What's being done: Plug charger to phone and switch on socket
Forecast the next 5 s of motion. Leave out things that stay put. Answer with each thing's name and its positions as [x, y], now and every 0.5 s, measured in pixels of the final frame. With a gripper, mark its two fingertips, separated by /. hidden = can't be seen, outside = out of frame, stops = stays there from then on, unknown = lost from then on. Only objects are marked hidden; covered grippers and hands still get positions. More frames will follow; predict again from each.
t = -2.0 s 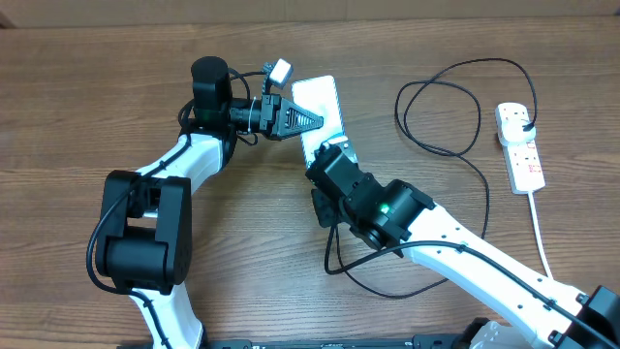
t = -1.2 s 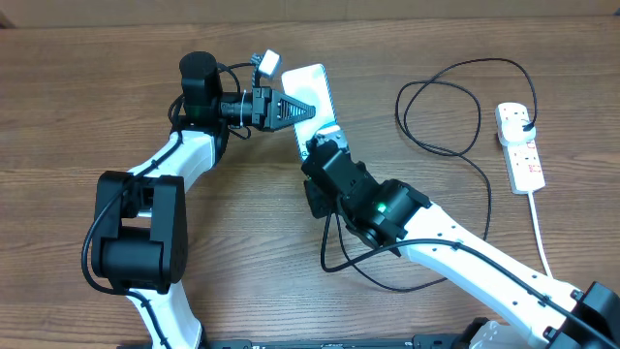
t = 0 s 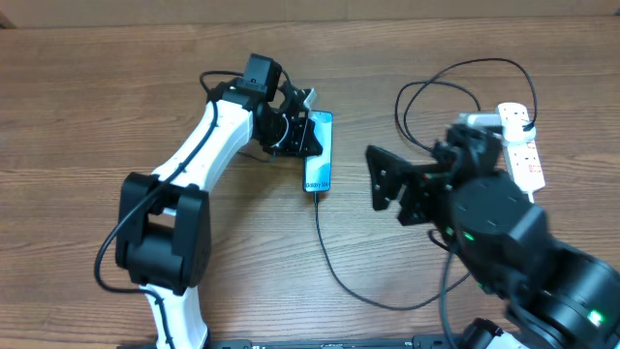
Galaxy smartphone: [318, 151] [318, 174] [317, 182] stops
black charger cable plug: [316, 198] [319, 217] [319, 223] stops
robot's left gripper: [319, 151]/[319, 151] [317, 180]/[321, 178] [307, 183]/[322, 178] [295, 180]/[327, 172] [236, 163]/[275, 152] [114, 171]/[186, 169] [73, 247]/[158, 246] [46, 337]/[141, 338] outside outside outside
robot's right gripper: [373, 149]/[433, 147] [356, 147]/[415, 149] [357, 150]/[416, 152] [341, 152]/[398, 152] [376, 156]/[431, 170] [537, 156]/[537, 157] [544, 151]/[544, 151] [533, 147]/[533, 147] [529, 147]/[529, 147] [547, 119]/[547, 119] outside

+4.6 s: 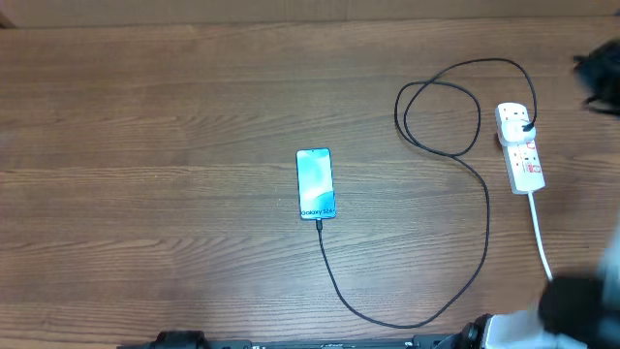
robot's left gripper: outside outside outside outside [109, 246]/[187, 255] [165, 195]/[223, 205] [166, 198]/[220, 202] [170, 203]/[222, 206] stops
robot's right gripper: [597, 71]/[597, 71] outside outside outside outside outside outside outside outside outside [565, 235]/outside

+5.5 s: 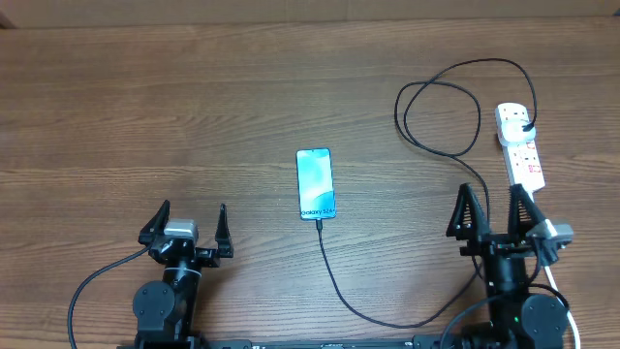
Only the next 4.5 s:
robot's right gripper: [467, 185]/[513, 186] [452, 189]/[496, 192] [448, 192]/[491, 196] [450, 191]/[493, 196] [448, 194]/[500, 193] stops

